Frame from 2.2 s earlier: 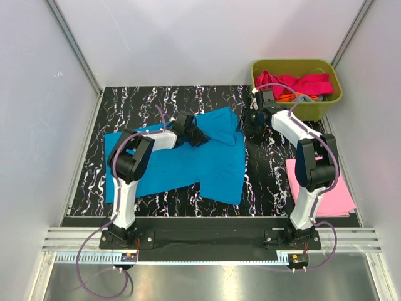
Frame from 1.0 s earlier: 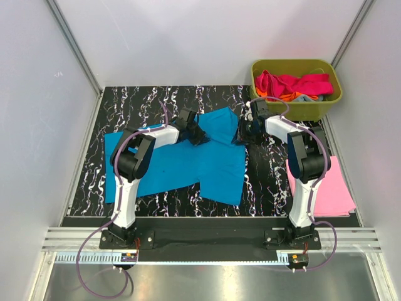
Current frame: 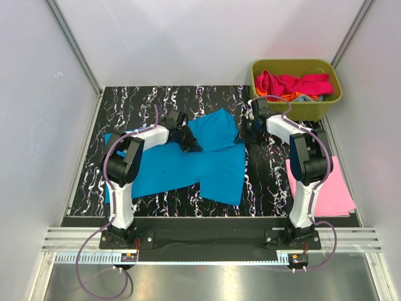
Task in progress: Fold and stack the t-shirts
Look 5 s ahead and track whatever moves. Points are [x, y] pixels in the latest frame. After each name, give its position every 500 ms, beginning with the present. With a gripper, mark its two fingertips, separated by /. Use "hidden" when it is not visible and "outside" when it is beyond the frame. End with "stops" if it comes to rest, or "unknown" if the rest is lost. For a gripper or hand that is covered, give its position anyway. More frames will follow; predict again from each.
robot's left gripper: [202, 149]/[202, 149] [199, 151]/[201, 149] [161, 140]/[166, 136] [131, 146]/[135, 143] [125, 148]/[128, 144] [126, 142]/[129, 138] [133, 140]/[138, 136] [140, 158]/[145, 154] [121, 151]/[126, 147] [123, 158]/[128, 153] [124, 164]/[128, 159]
robot's right gripper: [235, 142]/[235, 142] [237, 147]/[238, 148] [232, 110]/[237, 110] [218, 113]/[222, 113] [225, 114]/[230, 114] [230, 111]/[238, 111] [226, 108]/[238, 109] [201, 122]/[205, 122] [206, 137]/[207, 137] [203, 137]/[211, 137] [214, 112]/[227, 113]

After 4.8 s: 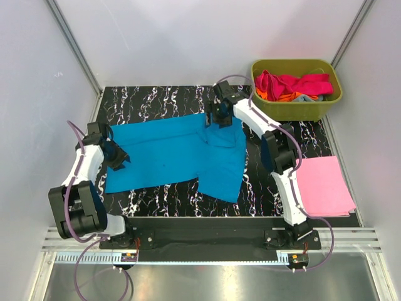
robot's left gripper: [124, 166]/[129, 162] [123, 145]/[127, 141] [127, 137]/[131, 133] [127, 134]/[131, 129] [117, 179]/[121, 172] [105, 192]/[109, 185] [106, 189]/[110, 182] [106, 189]/[109, 183] [107, 185]/[107, 185] stops
robot's right gripper: [207, 127]/[220, 127] [216, 115]/[229, 115] [218, 120]/[231, 120] [221, 112]/[234, 113] [207, 125]/[223, 126] [221, 159]/[237, 160] [223, 165]/[238, 164] [226, 170]/[241, 170] [238, 181]/[246, 185] [236, 189]/[239, 191] [234, 184]/[237, 186]

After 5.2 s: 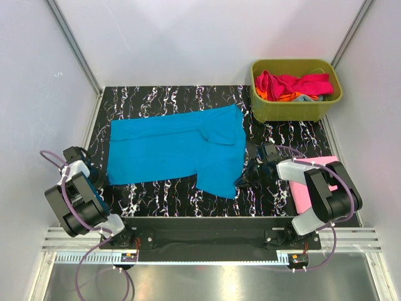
blue t-shirt: [184, 149] [185, 151] [188, 154] [187, 146] [188, 142] stops
robot's left gripper: [108, 183]/[108, 183] [108, 184]/[108, 184] [111, 188]/[111, 188] [109, 161]/[109, 161] [111, 149]/[111, 149] [113, 143]/[113, 143] [113, 143]/[114, 142] [108, 148]/[114, 140] [120, 141]/[122, 139] [124, 147]/[126, 146] [124, 137]/[126, 135]
robot's right gripper: [235, 184]/[236, 185] [240, 188]/[240, 188] [247, 190]/[247, 190] [244, 156]/[244, 156] [245, 132]/[245, 132] [244, 128]/[244, 128] [244, 127]/[244, 127] [244, 125]/[249, 127] [217, 141]/[221, 142] [208, 144]/[211, 145] [205, 142]/[209, 143]

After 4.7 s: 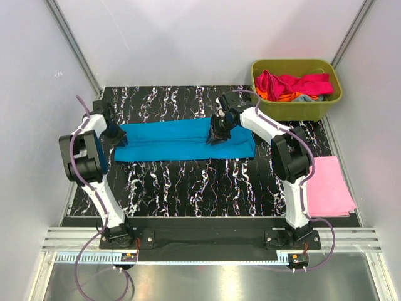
robot's left gripper: [125, 145]/[126, 144] [123, 139]/[126, 136] [121, 147]/[124, 145] [115, 157]/[117, 155] [118, 144]/[121, 141] [122, 152]/[125, 150] [118, 160]/[121, 158] [114, 154]/[117, 152] [131, 141]/[134, 138] [145, 142]/[148, 139] [178, 143]/[182, 141]
robot's right gripper: [207, 144]/[211, 145] [205, 142]/[208, 143] [204, 143]/[208, 144] [206, 150]/[210, 151] [205, 147]/[209, 148] [199, 143]/[202, 144] [195, 137]/[197, 138] [195, 135]/[198, 136] [211, 135]/[216, 136] [239, 146]/[245, 148] [245, 149]/[250, 151]

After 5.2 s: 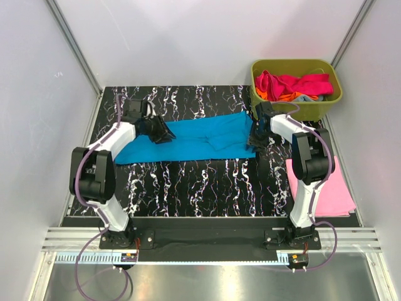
blue t-shirt: [189, 139] [190, 139] [190, 139] [190, 139] [189, 140] [185, 147] [189, 154] [194, 155] stops
robot's left gripper: [171, 140]/[175, 137] [152, 144]/[157, 140] [148, 152]/[154, 147] [148, 149]/[154, 144] [149, 162]/[154, 157] [168, 183]/[174, 178] [193, 192]/[201, 187] [211, 185]/[220, 178] [180, 156]/[189, 149] [161, 163]/[172, 158] [156, 174]/[167, 169]
robot's right gripper: [247, 150]/[253, 151] [249, 144]/[259, 148] [228, 134]/[244, 143] [225, 136]/[240, 145] [223, 133]/[239, 140] [217, 119]/[234, 121] [206, 111]/[221, 109] [204, 105]/[218, 101] [206, 95]/[224, 95] [191, 122]/[210, 127] [194, 135]/[212, 137]

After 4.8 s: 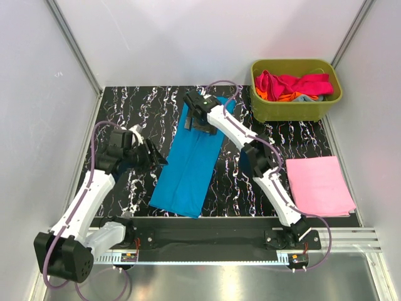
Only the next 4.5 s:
blue t-shirt: [194, 155] [197, 151] [196, 147] [195, 147] [195, 147] [196, 148] [200, 150] [205, 151] stops
robot's left gripper: [156, 168]/[167, 163] [156, 178]/[167, 173] [157, 180]/[168, 175] [156, 180]/[166, 175] [154, 179]/[165, 174] [153, 179]/[164, 175] [158, 185]/[169, 180] [171, 199]/[181, 196] [176, 204]/[184, 202] [177, 206]/[185, 204]
robot's right gripper: [192, 131]/[210, 134] [197, 132]/[214, 130] [195, 124]/[211, 118] [195, 144]/[209, 143] [200, 195]/[200, 195] [202, 203]/[202, 203] [213, 208]/[213, 208] [220, 203]/[232, 203] [230, 204]/[241, 206] [229, 207]/[239, 209]

